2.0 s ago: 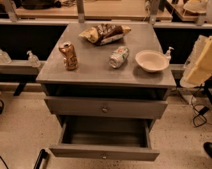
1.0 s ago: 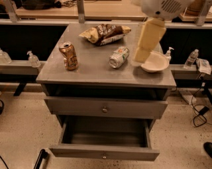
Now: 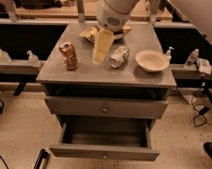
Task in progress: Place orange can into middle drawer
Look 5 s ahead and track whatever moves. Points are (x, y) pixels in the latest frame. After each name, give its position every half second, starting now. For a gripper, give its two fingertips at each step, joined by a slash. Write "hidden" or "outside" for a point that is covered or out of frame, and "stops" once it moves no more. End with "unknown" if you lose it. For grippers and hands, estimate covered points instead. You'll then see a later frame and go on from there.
orange soda can: (69, 56) (69, 56) (69, 56) (69, 56) (69, 56) (69, 56) (69, 56) (68, 55) (68, 54) (66, 51) (65, 46)
robot gripper with yellow fingers: (95, 63)/(98, 15) (89, 61)/(91, 22) (83, 59)/(84, 30) (77, 58)/(78, 34) (72, 60)/(75, 33) (68, 61)/(71, 31) (65, 64)/(69, 33) (64, 61)/(67, 37) (63, 58)/(64, 42) (61, 55)/(61, 38) (59, 52)/(60, 30)

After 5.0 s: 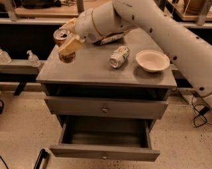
orange soda can: (65, 46) (66, 47) (60, 55) (50, 66) (40, 77) (57, 101) (73, 125) (76, 125) (86, 124) (93, 127) (99, 131)
robot gripper with yellow fingers: (59, 52)/(60, 30) (59, 53)/(61, 31) (52, 62)/(56, 37) (39, 74)/(46, 46) (27, 87)/(36, 55) (45, 110)/(54, 82) (63, 134)/(71, 108) (66, 133)/(74, 108) (77, 131)/(83, 109) (84, 134)/(91, 113) (92, 138)/(98, 118)

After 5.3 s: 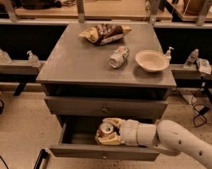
orange soda can: (104, 133) (112, 131) (122, 131) (125, 132) (125, 132) (125, 133) (125, 132) (122, 137) stops
robot gripper with yellow fingers: (98, 140)/(103, 121) (105, 137)/(110, 120) (116, 136)/(122, 121) (119, 136)/(124, 122) (119, 136)/(124, 123) (119, 137)/(124, 124) (119, 136)/(125, 123) (117, 140)/(130, 120) (117, 142)/(132, 119) (117, 142)/(133, 119) (120, 136)/(131, 122)

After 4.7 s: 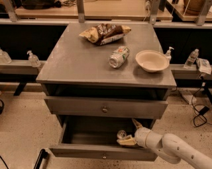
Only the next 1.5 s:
robot gripper with yellow fingers: (117, 141)/(132, 119) (124, 139)/(137, 124) (135, 151)/(157, 128) (145, 157)/(173, 133)

